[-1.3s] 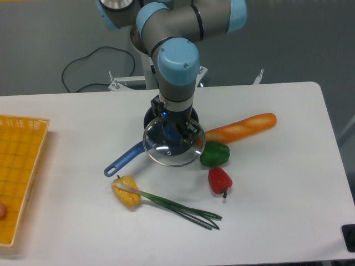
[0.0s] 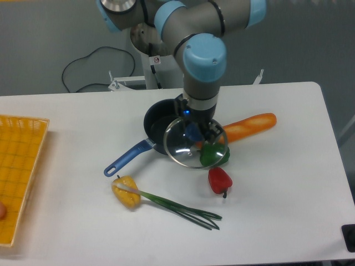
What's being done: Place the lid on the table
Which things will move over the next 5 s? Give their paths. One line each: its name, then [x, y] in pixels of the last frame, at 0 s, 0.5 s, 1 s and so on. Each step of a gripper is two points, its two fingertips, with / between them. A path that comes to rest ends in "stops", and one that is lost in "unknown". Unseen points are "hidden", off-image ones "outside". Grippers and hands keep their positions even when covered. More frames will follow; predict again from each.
glass lid with blue knob: [195, 142] [221, 139] [243, 142] [256, 150] [259, 156] [261, 162] [262, 163] [262, 164] [260, 165] [259, 166] [258, 166]
gripper: [201, 140]/[190, 129] [227, 136]/[215, 125] [250, 141]/[239, 129] [263, 149]/[252, 138] [267, 157]/[255, 146] [268, 162]/[257, 151] [271, 163]/[260, 152] [269, 165]/[259, 154] [267, 167]/[256, 155] stops

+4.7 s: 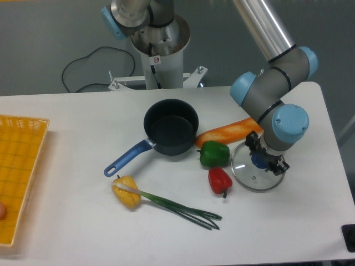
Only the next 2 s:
gripper: [266, 167]/[254, 156] [266, 168]/[254, 156] [269, 171]/[253, 154] [273, 173]/[252, 152] [277, 171]/[254, 149]

